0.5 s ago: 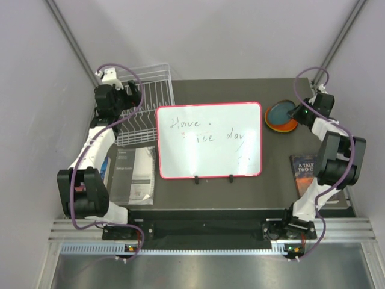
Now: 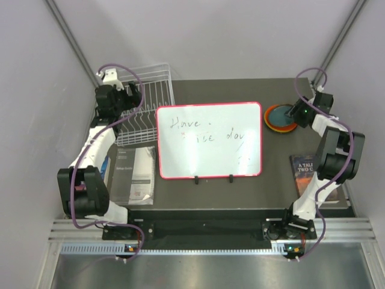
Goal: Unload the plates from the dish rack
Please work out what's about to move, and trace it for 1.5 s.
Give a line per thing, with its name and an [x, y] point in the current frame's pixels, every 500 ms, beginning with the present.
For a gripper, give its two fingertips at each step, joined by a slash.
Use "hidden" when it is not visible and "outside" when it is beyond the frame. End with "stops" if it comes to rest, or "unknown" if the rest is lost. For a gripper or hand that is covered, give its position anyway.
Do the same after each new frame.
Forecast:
robot's left gripper: [121, 97]/[140, 94] [121, 97]/[141, 94] [120, 97]/[140, 93] [122, 112]/[143, 109]
robot's right gripper: [287, 114]/[294, 119] [292, 116]/[305, 122] [297, 100]/[313, 105] [280, 112]/[298, 115]

